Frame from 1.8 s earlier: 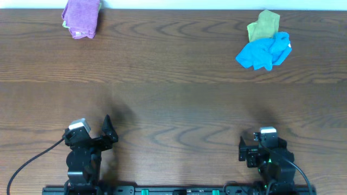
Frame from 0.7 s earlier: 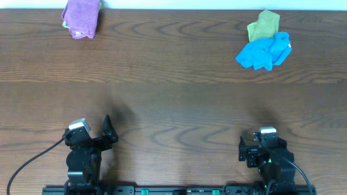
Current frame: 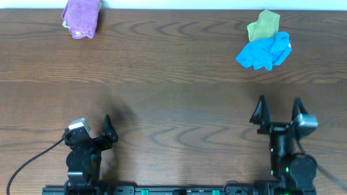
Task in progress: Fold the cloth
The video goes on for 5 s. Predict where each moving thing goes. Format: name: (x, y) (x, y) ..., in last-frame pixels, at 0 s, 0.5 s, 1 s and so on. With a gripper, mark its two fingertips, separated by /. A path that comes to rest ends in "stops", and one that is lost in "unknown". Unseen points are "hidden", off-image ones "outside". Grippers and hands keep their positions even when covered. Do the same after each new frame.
blue cloth: (265, 51) (265, 51) (265, 51) (265, 51) (264, 51) (264, 51) (260, 37) (229, 56) (192, 82) (177, 93) (177, 93)
robot's right gripper: (261, 96)/(293, 98) (269, 45)/(291, 55) (268, 50)/(279, 58) (282, 55)/(290, 63) (281, 47)/(287, 54) (280, 57)/(280, 58) (276, 25)/(276, 25) (184, 19)/(184, 19) (213, 35)/(239, 32) (198, 71)/(215, 62) (209, 86)/(221, 77)

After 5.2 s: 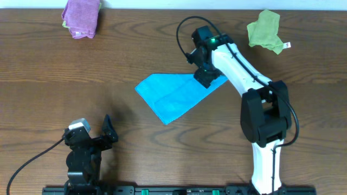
blue cloth: (177, 93) (177, 93) (178, 91) (183, 77) (183, 63) (182, 58) (206, 37) (131, 59) (155, 76) (166, 79) (166, 79)
robot's right gripper: (205, 84)/(216, 72) (208, 79)/(213, 73) (212, 81)/(212, 81) (219, 26)/(219, 26) (148, 39)/(148, 39) (197, 39)/(197, 39) outside (135, 30)/(135, 30) (193, 37)/(221, 28) (158, 87)/(173, 70) (155, 90)/(168, 76)

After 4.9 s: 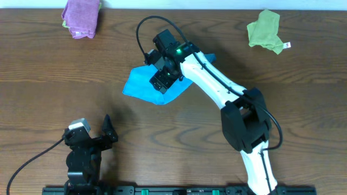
blue cloth: (166, 79) (166, 81) (165, 82) (169, 84) (173, 88) stops
robot's left gripper: (82, 124)/(107, 116) (82, 124)/(107, 116) (82, 124)/(107, 116) (82, 124)/(107, 116) (82, 124)/(107, 116) (82, 124)/(107, 116) (82, 124)/(107, 116) (92, 123)/(114, 116) (106, 118)/(125, 116) (120, 119)/(139, 117) (127, 116)/(146, 112)
robot's right gripper: (155, 89)/(168, 74) (165, 89)/(165, 89) (166, 80)/(168, 78) (184, 93)/(184, 93) (180, 101)/(192, 92) (177, 76)/(177, 76) (185, 80)/(185, 80) (199, 83)/(199, 83) (199, 124)/(201, 123) (207, 106)/(213, 104) (213, 101)/(220, 99)

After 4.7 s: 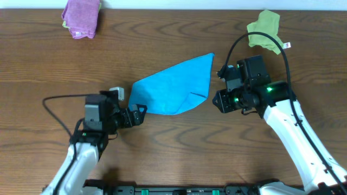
robot's left gripper: (125, 110)/(144, 108) (124, 114)/(144, 111) (126, 109)/(145, 106) (138, 110)/(139, 110) (139, 92)/(139, 91) (139, 93)/(140, 92) (139, 93)/(140, 93) (139, 93)/(140, 93) (139, 90)/(140, 90) (131, 53)/(131, 53) (117, 51)/(118, 51)
robot's right gripper: (213, 102)/(220, 100) (213, 101)/(220, 99) (213, 101)/(220, 99) (213, 101)/(219, 99) (199, 101)/(209, 96) (180, 100)/(190, 93) (183, 103)/(191, 96) (185, 101)/(187, 99) (183, 91)/(183, 91) (183, 43)/(183, 43) (193, 32)/(193, 32)

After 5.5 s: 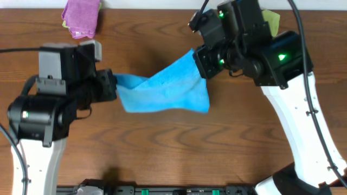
blue cloth: (168, 90) (173, 106) (173, 120) (171, 117) (173, 108) (172, 100) stops
robot's left gripper: (114, 79)/(115, 78) (116, 106)/(117, 106) (120, 122)/(120, 122) (133, 94)/(134, 94) (139, 78)/(139, 78) (125, 76)/(147, 71) (126, 95)/(149, 91) (104, 130)/(128, 127) (120, 143)/(136, 135) (124, 139)/(138, 130) (128, 134)/(139, 124)
robot's right gripper: (193, 56)/(193, 56) (205, 85)/(205, 85) (201, 104)/(201, 104) (199, 84)/(199, 84) (200, 68)/(200, 68) (191, 59)/(215, 55) (204, 89)/(227, 83) (224, 118)/(248, 111) (214, 124)/(227, 126) (211, 122)/(223, 125) (210, 119)/(220, 123)

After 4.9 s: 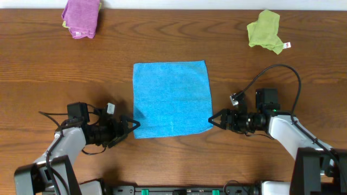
blue cloth: (172, 100) (172, 100) (172, 100) (172, 100) (172, 100) (172, 97) (172, 87) (172, 81) (172, 77) stops
robot's left gripper: (126, 134)/(139, 125) (134, 135)/(143, 125) (136, 139)/(145, 130) (136, 139)/(142, 131) (136, 138)/(137, 138) (136, 131)/(137, 131) (133, 100)/(133, 100) (136, 77)/(136, 77) (135, 64)/(135, 64) (136, 83)/(136, 83) (133, 83)/(134, 83)
robot's right gripper: (210, 120)/(220, 124) (209, 121)/(219, 126) (206, 122)/(214, 126) (208, 123)/(212, 126) (210, 125)/(210, 125) (209, 124)/(209, 124) (210, 99)/(210, 99) (209, 78)/(209, 78) (208, 59)/(208, 59) (204, 76)/(204, 76) (205, 75)/(205, 75)

